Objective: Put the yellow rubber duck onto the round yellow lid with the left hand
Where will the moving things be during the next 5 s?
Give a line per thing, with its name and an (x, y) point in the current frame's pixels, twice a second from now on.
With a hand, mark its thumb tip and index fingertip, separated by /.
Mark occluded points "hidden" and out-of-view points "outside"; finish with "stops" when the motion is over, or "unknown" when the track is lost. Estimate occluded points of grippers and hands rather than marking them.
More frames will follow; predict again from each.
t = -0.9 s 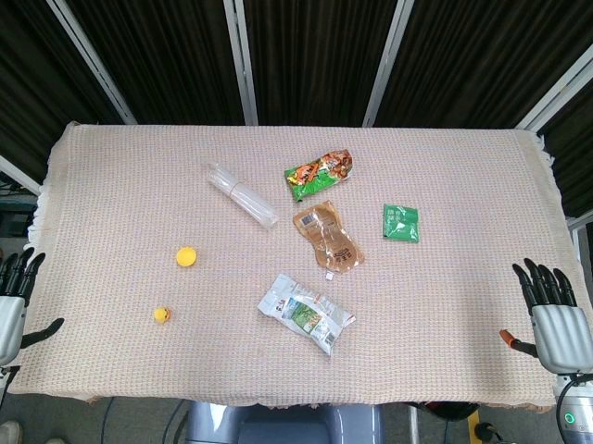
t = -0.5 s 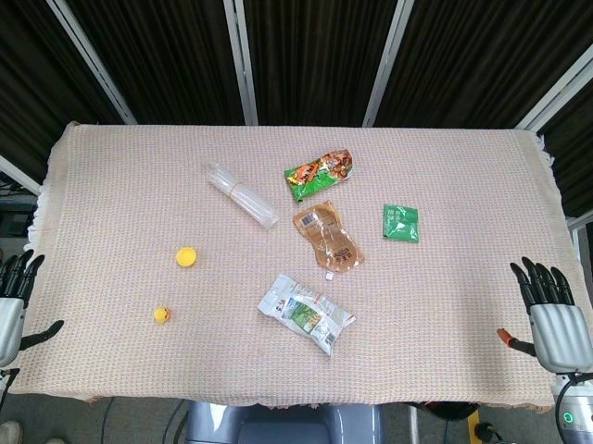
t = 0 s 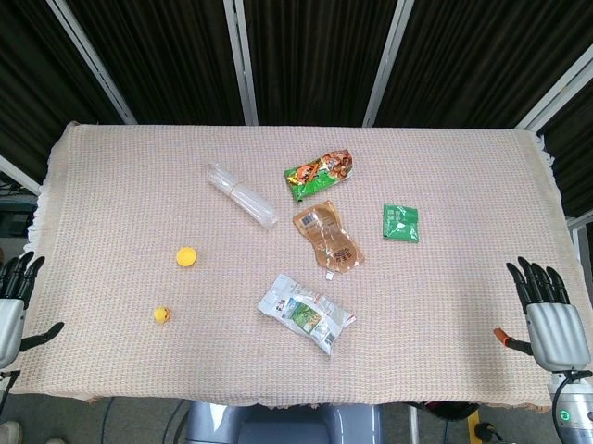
yellow rubber duck: (162, 314) (162, 314) (162, 314) (162, 314) (162, 315) (164, 309) (176, 277) (184, 262) (188, 256) stops
left robot hand: (63, 324)/(44, 257) (84, 327)/(82, 277) (122, 327)/(123, 293) (147, 327)/(149, 299) (160, 325)/(161, 305) (164, 318)/(165, 301) (177, 287)/(177, 269) (185, 271)/(184, 254) (188, 265)/(187, 248) (182, 261)/(184, 241) (159, 267)/(158, 225)
right robot hand: (495, 329)/(507, 264) (491, 329)/(503, 264) (490, 327)/(503, 262) (489, 325)/(504, 259) (488, 324)/(505, 257) (488, 322)/(506, 256) (488, 322)/(506, 256) (490, 322)/(510, 256) (492, 322)/(514, 255) (492, 321)/(514, 254) (492, 324)/(511, 257)

